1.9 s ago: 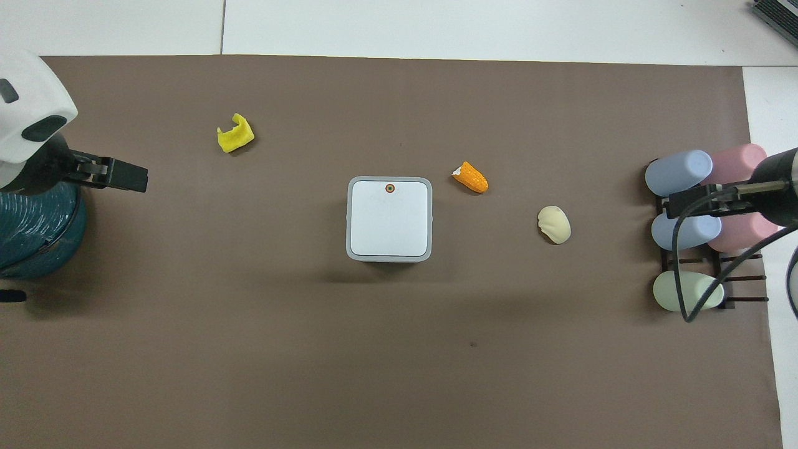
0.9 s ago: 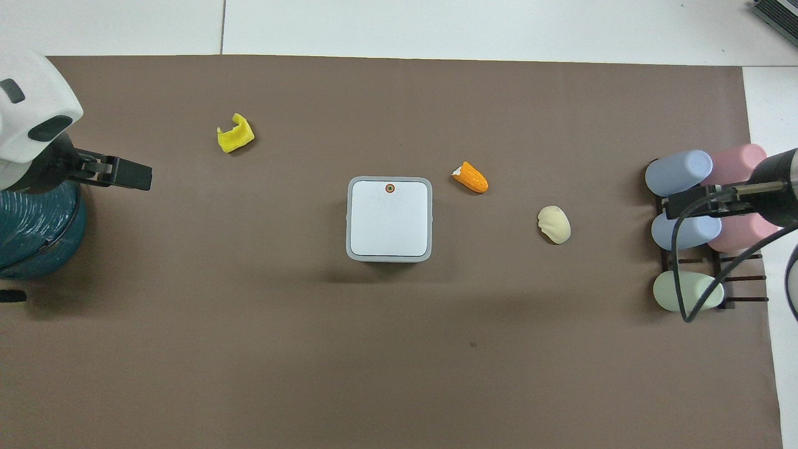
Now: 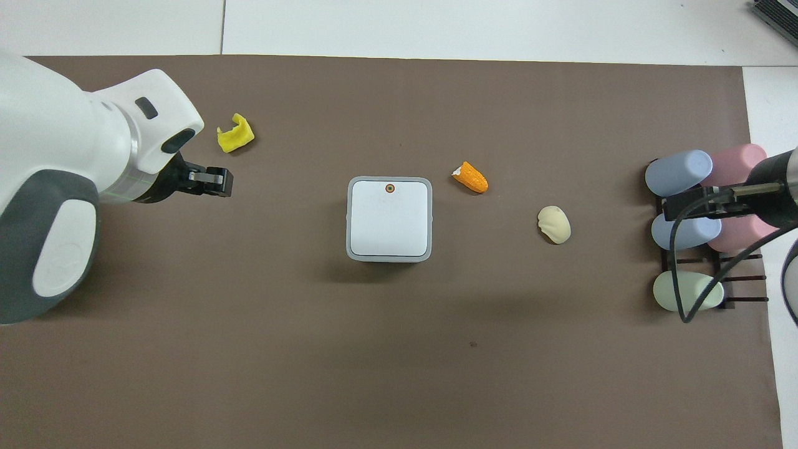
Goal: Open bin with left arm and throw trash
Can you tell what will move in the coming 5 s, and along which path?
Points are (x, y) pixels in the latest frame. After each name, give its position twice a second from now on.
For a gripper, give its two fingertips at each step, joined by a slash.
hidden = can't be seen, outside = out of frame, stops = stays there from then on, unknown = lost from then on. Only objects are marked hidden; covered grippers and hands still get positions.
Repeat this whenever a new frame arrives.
white bin lid: (389, 218) (389, 218) (389, 218) (389, 218) (389, 218) (389, 218) (389, 243) stops
cream shell-shaped scrap: (554, 224) (554, 224) (554, 224) (554, 224) (554, 224) (555, 222) (565, 210) (546, 190) (434, 190) (404, 217) (404, 223)
robot's left gripper: (225, 186)/(187, 182) (288, 183)/(287, 183) (339, 176)/(339, 176) (382, 183)/(381, 183) (387, 185)/(386, 185) (389, 185)/(389, 186) (351, 166)/(350, 166) (281, 136)/(280, 136) (270, 117)/(238, 123) (254, 109)/(212, 111) (238, 112)/(197, 103)
robot's right gripper: (737, 207)/(670, 211) (733, 209)/(667, 213) (674, 196)/(619, 206) (591, 186)/(546, 201) (584, 204)/(545, 222) (571, 217)/(550, 227) (571, 211)/(562, 215) (556, 191)/(551, 191) (442, 188)/(437, 187) (405, 205)/(400, 204) (413, 214)/(392, 208)

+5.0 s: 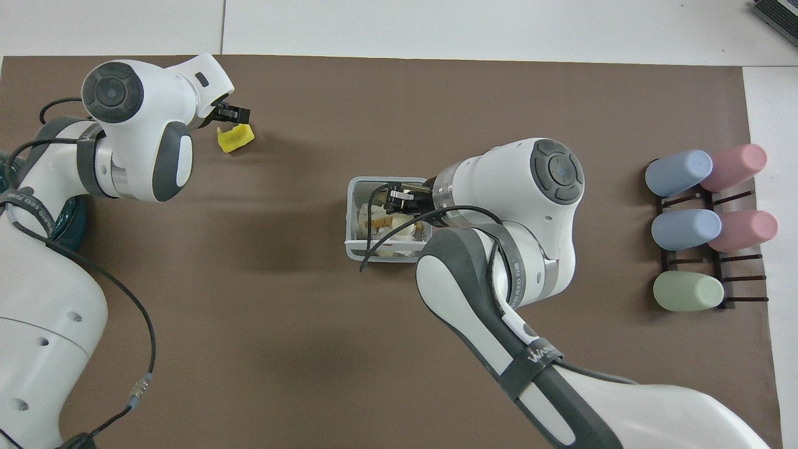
yellow peel scrap: (236, 133) (236, 133) (236, 138) (243, 136) (265, 139) (302, 153) (375, 201) stops
orange peel scrap: hidden hidden (470, 177) (470, 177) (470, 177) (470, 177) (491, 175) (492, 184) (446, 193) (396, 220) (391, 223)
robot's left gripper: (238, 112)/(197, 103) (252, 136)/(213, 126) (251, 138)/(228, 132) (239, 130)/(238, 129) (282, 136)/(280, 136) (342, 160)/(340, 160) (386, 191)/(367, 191) (388, 187)/(341, 187) (298, 165)/(247, 168) (196, 160)/(142, 156) (131, 175)/(73, 162)
robot's right gripper: (415, 214)/(391, 208) (434, 205)/(389, 193) (496, 159)/(451, 171) (490, 151)/(457, 177) (481, 161)/(451, 189) (473, 168)/(461, 179) (497, 165)/(481, 172) (501, 172)/(483, 173) (447, 187)/(430, 182) (401, 214)/(384, 207) (404, 213)/(386, 206)

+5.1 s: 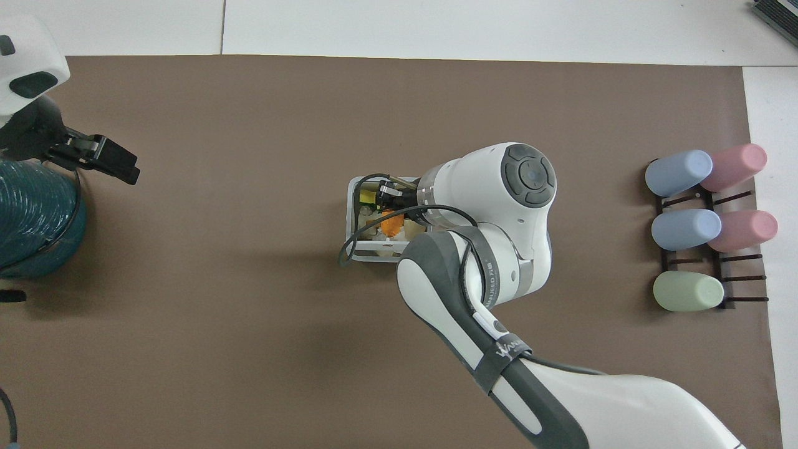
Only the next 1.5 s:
robot's left gripper: (129, 181)/(70, 168) (149, 196)/(90, 181) (151, 189)/(89, 175) (151, 188)/(89, 173)
robot's right gripper: (407, 214)/(384, 204) (422, 208)/(377, 189) (553, 167)/(500, 156) (680, 169)/(621, 168)

